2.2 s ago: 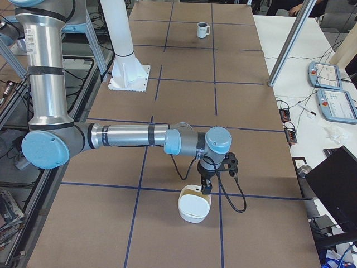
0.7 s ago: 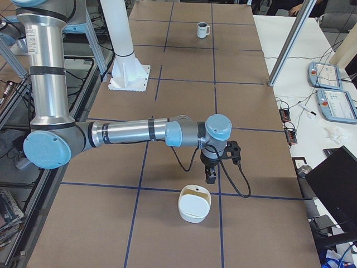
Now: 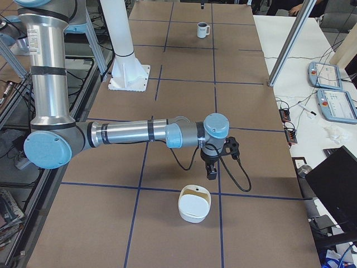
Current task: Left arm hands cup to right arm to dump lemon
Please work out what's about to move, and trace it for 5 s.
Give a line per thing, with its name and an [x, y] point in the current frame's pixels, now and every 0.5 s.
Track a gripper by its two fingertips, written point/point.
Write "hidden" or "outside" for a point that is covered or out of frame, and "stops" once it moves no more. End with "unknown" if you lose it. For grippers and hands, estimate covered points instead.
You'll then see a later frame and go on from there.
robot's left gripper: [202, 7]/[202, 12] [205, 14]/[205, 18] [204, 19]/[204, 24] [202, 22]/[203, 27] [202, 25]/[202, 26] [202, 25]/[202, 27] [202, 25]/[202, 27] [202, 26]/[202, 26] [201, 25]/[201, 25] [204, 19]/[204, 19] [208, 19]/[208, 19]
robot's right gripper: [205, 158]/[209, 177] [205, 158]/[209, 176] [205, 158]/[209, 176] [205, 158]/[209, 176] [205, 158]/[209, 176] [205, 158]/[209, 176] [205, 158]/[209, 177] [205, 158]/[209, 177] [206, 154]/[211, 172] [211, 135]/[220, 151] [217, 103]/[228, 115]

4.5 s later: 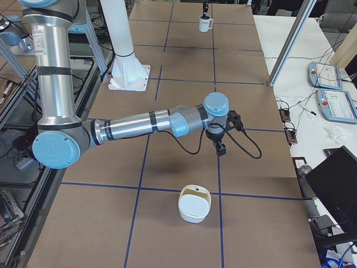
white mug: [205, 24] [208, 26] [211, 28] [215, 32] [218, 38] [217, 41] [215, 45] [213, 48] [204, 50] [198, 51] [195, 52]
robot's left gripper: [204, 19]/[204, 19] [208, 19]/[208, 19] [210, 22]/[210, 22] [212, 27]/[212, 27] [216, 32]/[216, 32] [217, 38]/[218, 38] [214, 41]/[214, 42] [211, 40]/[211, 40] [202, 42]/[202, 42] [196, 44]/[196, 45] [193, 44]/[193, 44]
robot's right gripper: [211, 136]/[219, 152] [217, 104]/[228, 117] [217, 81]/[226, 93] [209, 66]/[217, 76] [197, 56]/[203, 65] [189, 51]/[194, 59] stops

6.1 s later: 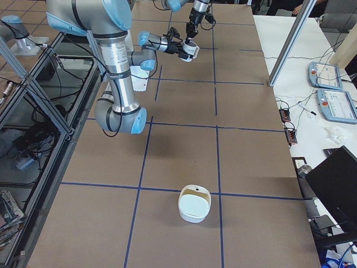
white mug: [190, 51] [189, 51] [189, 51] [191, 55] [193, 62] [193, 73] [193, 86] [194, 105] [195, 129] [197, 152] [199, 164]
yellow lemon: hidden hidden hidden hidden hidden [191, 72] [191, 85] [192, 104] [194, 128] [195, 151] [197, 164]
robot's left gripper: [187, 44]/[188, 44] [187, 43]/[187, 44] [187, 37]/[190, 42] [198, 26]/[203, 31] [202, 21]/[205, 25] [205, 16]/[205, 20] [203, 6]/[202, 10] [202, 1]/[201, 7] stops
robot's right gripper: [188, 50]/[193, 57] [188, 51]/[192, 57] [188, 50]/[192, 57] [189, 49]/[193, 57] [193, 56]/[195, 66] [193, 71]/[195, 82] [192, 83]/[195, 96] [197, 103]/[199, 117] [204, 128]/[204, 144] [201, 142]/[199, 158] [201, 158]/[197, 173]

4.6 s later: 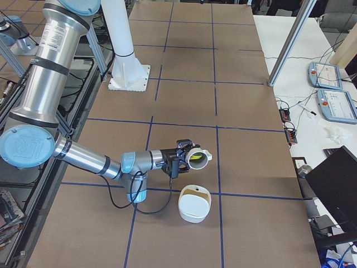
white mug: [197, 157] [199, 166] [200, 166] [200, 161] [200, 162] [200, 168] [199, 172] [199, 171] [199, 171] [200, 169] [204, 164]
yellow lemon: [196, 157] [197, 167] hidden hidden hidden hidden [195, 189] hidden hidden hidden hidden
robot's right gripper: [200, 146]/[198, 162] [202, 159]/[197, 173] [209, 158]/[202, 167] [208, 154]/[201, 160] [208, 158]/[201, 159] [208, 168]/[200, 166] [208, 171]/[200, 166] [208, 171]/[200, 166] [210, 172]/[202, 163] [208, 169]/[201, 163] [207, 159]/[200, 163]

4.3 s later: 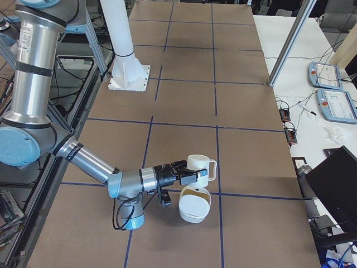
white mug: [199, 171] [203, 165] [206, 160] [211, 150] [217, 134] [223, 118] [226, 102] [224, 84] [221, 72] [217, 62] [214, 58]
robot's left gripper: [204, 1]/[203, 6] [204, 1]/[203, 6] [204, 1]/[203, 6] [204, 1]/[203, 6] [204, 1]/[203, 6] [205, 1]/[204, 6] [207, 1]/[207, 6] [208, 9]/[207, 15] [209, 16]/[209, 22] [212, 22]/[213, 28] [210, 29]/[214, 35]
robot's right gripper: [208, 171]/[201, 164] [207, 162]/[200, 162] [209, 153]/[203, 162] [214, 140]/[211, 156] [214, 131]/[214, 149] [223, 111]/[225, 128] [223, 98]/[225, 112] [223, 83]/[227, 93] [219, 69]/[223, 76] [216, 60]/[220, 66] [212, 57]/[214, 64]

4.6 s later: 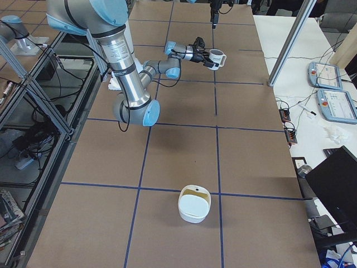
white mug: [216, 59] [214, 58] [211, 56] [208, 55] [209, 55] [209, 55] [208, 56] stops
robot's left gripper: [212, 24]/[214, 30] [210, 31]/[214, 37] [213, 38]/[217, 43] [209, 43]/[213, 49] [207, 43]/[211, 49] [205, 44]/[208, 50] [204, 46]/[207, 52] [204, 49]/[206, 51] stops
robot's right gripper: [216, 59]/[219, 66] [211, 56]/[213, 63] [208, 55]/[210, 62] [208, 55]/[210, 61] [210, 54]/[212, 60] [210, 54]/[212, 60] [210, 54]/[212, 60] [207, 57]/[209, 63] stops

